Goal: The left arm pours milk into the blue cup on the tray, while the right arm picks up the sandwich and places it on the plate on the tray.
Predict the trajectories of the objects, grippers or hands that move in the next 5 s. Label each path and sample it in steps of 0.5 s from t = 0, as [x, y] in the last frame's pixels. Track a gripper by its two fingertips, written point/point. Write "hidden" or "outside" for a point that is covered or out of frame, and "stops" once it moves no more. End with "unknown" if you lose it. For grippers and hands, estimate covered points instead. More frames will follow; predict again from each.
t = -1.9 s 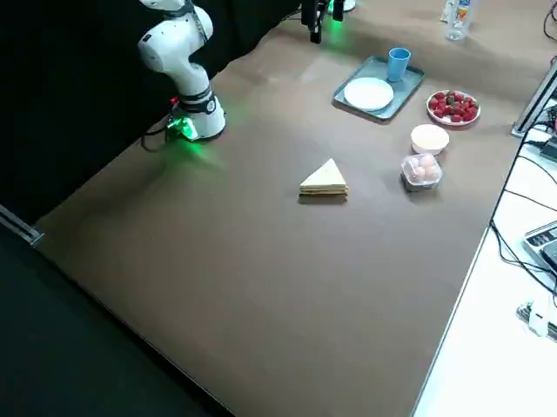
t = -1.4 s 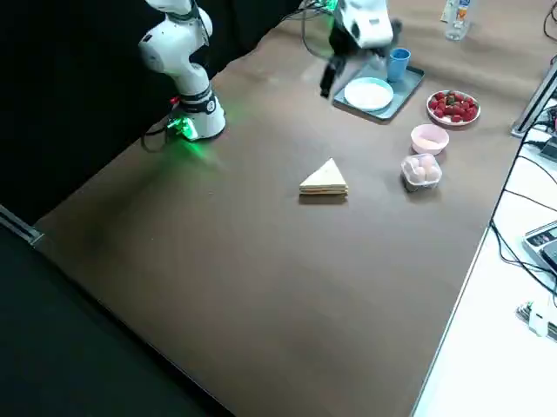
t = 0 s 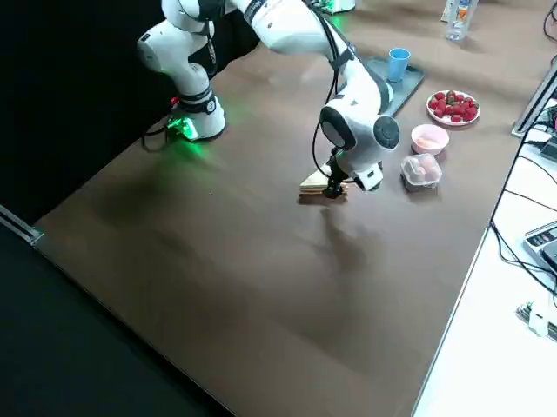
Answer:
triangular sandwich: [324, 180] [333, 161] [343, 141] [356, 114] [370, 85] [368, 89] stops
robot's left gripper: outside outside outside outside outside outside outside outside outside outside/[468, 1] outside/[468, 5]
robot's right gripper: [326, 192]/[329, 166] [322, 185]/[324, 174] [331, 163]/[331, 160] [358, 110]/[358, 108] [374, 83]/[375, 80] [369, 88]/[370, 86] [370, 96]/[374, 82] [379, 97]/[386, 76] [369, 79]/[383, 56] [366, 52]/[380, 27] [354, 26]/[368, 2]

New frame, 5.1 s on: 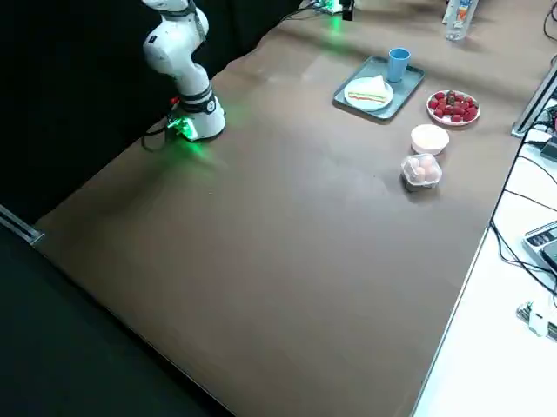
milk carton: [451, 9] hidden hidden hidden hidden [433, 0] [428, 8] [424, 16] [420, 24] stops
robot's left gripper: [450, 0]/[468, 5] [454, 1]/[467, 4] outside outside outside outside [426, 7]/[438, 9] [420, 17]/[431, 20] [422, 20]/[433, 22] stops
robot's right gripper: [348, 20]/outside [335, 23]/[349, 0] [336, 27]/[351, 6] [335, 29]/[351, 8] stops

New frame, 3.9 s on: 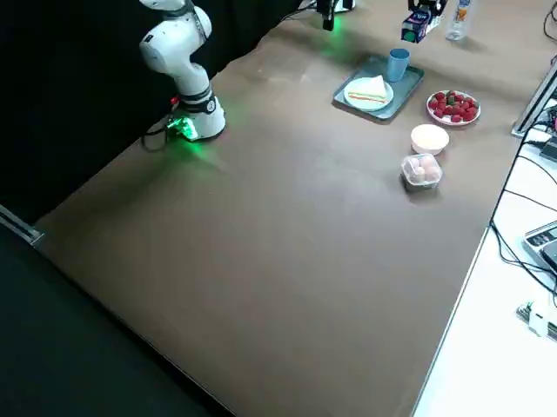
milk carton: [420, 23] [421, 26] [421, 28] hidden hidden hidden hidden hidden [451, 5] stops
robot's left gripper: [422, 20]/[433, 22] [422, 23]/[434, 26] [422, 24]/[434, 26] [431, 7]/[443, 9] outside outside outside outside outside outside/[461, 1] outside

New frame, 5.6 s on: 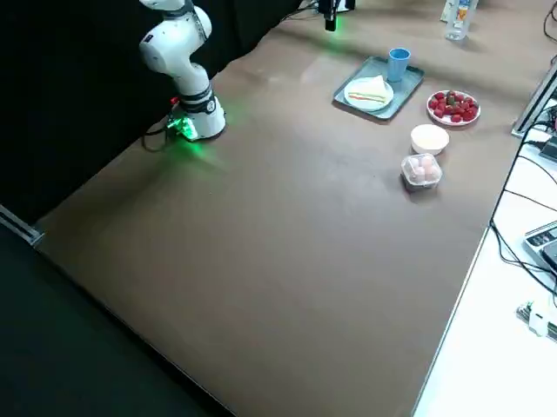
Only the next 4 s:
robot's right gripper: [331, 30]/[348, 10] [331, 30]/[348, 9] [330, 30]/[348, 10] [325, 34]/[344, 14] [322, 37]/[342, 17] [315, 41]/[337, 21] [316, 40]/[338, 20] [317, 33]/[340, 12] [314, 34]/[336, 14]

